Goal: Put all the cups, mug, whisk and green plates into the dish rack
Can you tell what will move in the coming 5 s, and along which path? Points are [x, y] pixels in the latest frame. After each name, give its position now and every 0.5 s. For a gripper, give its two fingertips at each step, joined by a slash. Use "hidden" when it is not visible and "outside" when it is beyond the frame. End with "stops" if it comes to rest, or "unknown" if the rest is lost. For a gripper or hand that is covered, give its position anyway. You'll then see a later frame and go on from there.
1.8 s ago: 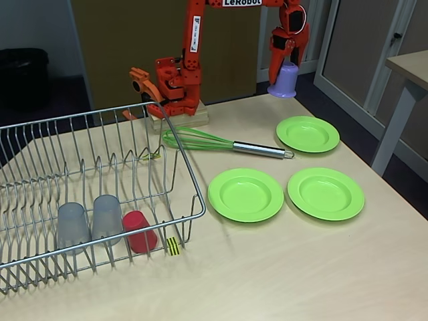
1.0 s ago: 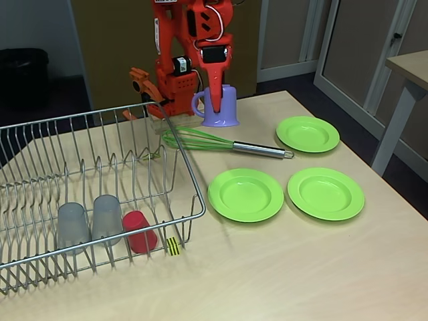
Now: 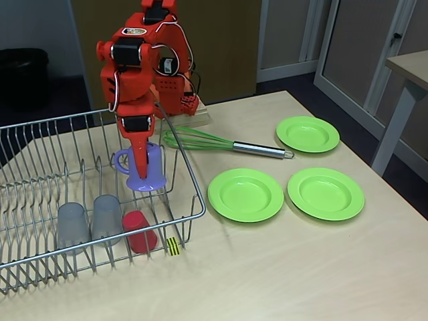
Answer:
purple mug: [143, 168] [146, 196] [155, 203] [164, 211] [168, 214] stops
gripper: [143, 157]/[141, 176] [146, 182]/[145, 204] [154, 186]/[155, 217] [156, 184]/[158, 222] [162, 173]/[165, 205] [182, 147]/[188, 169] [218, 149]/[216, 165] [236, 140]/[231, 154] [253, 137]/[248, 150] [255, 143]/[251, 155] [253, 148]/[252, 150]

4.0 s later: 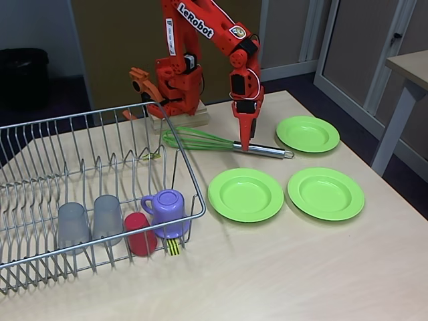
green whisk with metal handle: [226, 144] [227, 142] [228, 139] [229, 137] [245, 133] [254, 117] [209, 106] [164, 95] [109, 135] [67, 172] [72, 198]
gripper: [253, 137]/[248, 150] [255, 143]/[251, 155] [253, 148]/[252, 150] [257, 143]/[257, 145] [275, 139]/[274, 141] [283, 124]/[283, 126] [264, 112]/[265, 114] [202, 102]/[203, 103] [121, 136]/[121, 138] [107, 171]/[108, 174] [114, 192]/[114, 195]

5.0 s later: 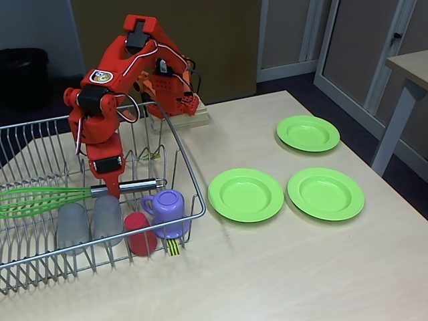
green whisk with metal handle: [72, 198] [77, 209] [83, 220] [87, 229] stops
translucent gray cup: [74, 228] [74, 234] [75, 239] [75, 243] stops
translucent gray cup: [107, 220] [108, 223] [109, 227] stops
gripper: [114, 192]/[114, 195] [122, 197]/[123, 204] [125, 193]/[128, 204] [139, 164]/[142, 171] [198, 147]/[201, 154] [236, 151]/[237, 162] [247, 160]/[250, 173] [251, 171]/[255, 184] [250, 181]/[251, 190] [246, 187]/[245, 189] [252, 179]/[252, 181]

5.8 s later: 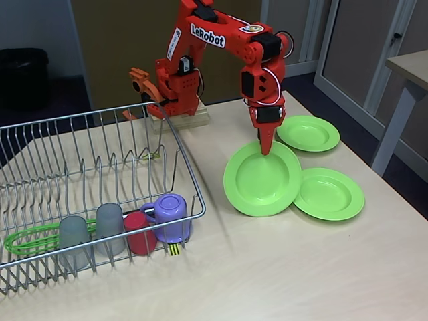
green plate: [262, 178] [273, 163] [274, 146] [204, 131] [126, 143] [85, 150] [80, 151] [85, 149] [91, 146] [92, 149] [85, 160]
gripper: [268, 148]/[268, 148] [276, 134]/[276, 134] [278, 114]/[278, 114] [196, 95]/[196, 95] [116, 117]/[116, 117] [89, 122]/[89, 122] [89, 127]/[89, 127] [97, 122]/[97, 122] [101, 114]/[101, 114] [100, 119]/[100, 119] [85, 128]/[85, 128]

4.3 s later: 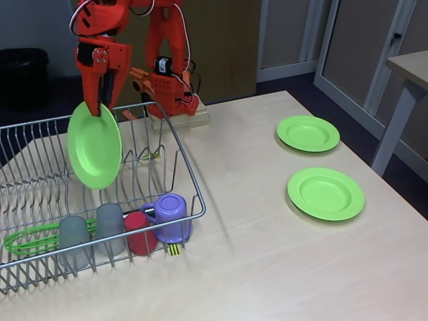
green plate: [94, 145] [87, 155] [80, 166] [75, 174] stops
gripper: [103, 117]/[103, 117] [93, 123]/[93, 123] [76, 135]/[76, 135] [82, 147]/[76, 149] [99, 150]/[85, 158] [106, 145]/[93, 152] [94, 153]/[80, 164] [76, 144]/[57, 157] [132, 142]/[129, 150] [231, 150]/[238, 159] [286, 161]/[307, 175]

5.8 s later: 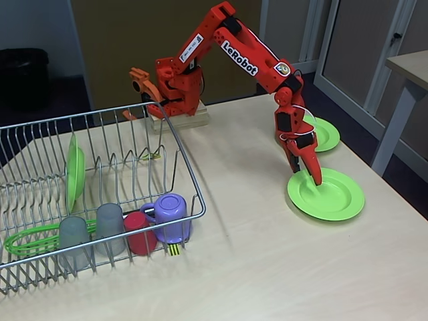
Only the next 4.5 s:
green plate: [326, 194] [335, 201] [332, 201] [315, 188] [307, 172] [306, 146] [259, 114] [164, 117] [118, 135] [96, 151]
gripper: [298, 174]/[315, 188] [298, 186]/[303, 196] [300, 188]/[301, 190] [303, 165]/[304, 167] [302, 147]/[302, 147] [310, 122]/[311, 122] [259, 67]/[259, 67] [168, 91]/[168, 91] [119, 106]/[119, 106] [103, 125]/[103, 125]

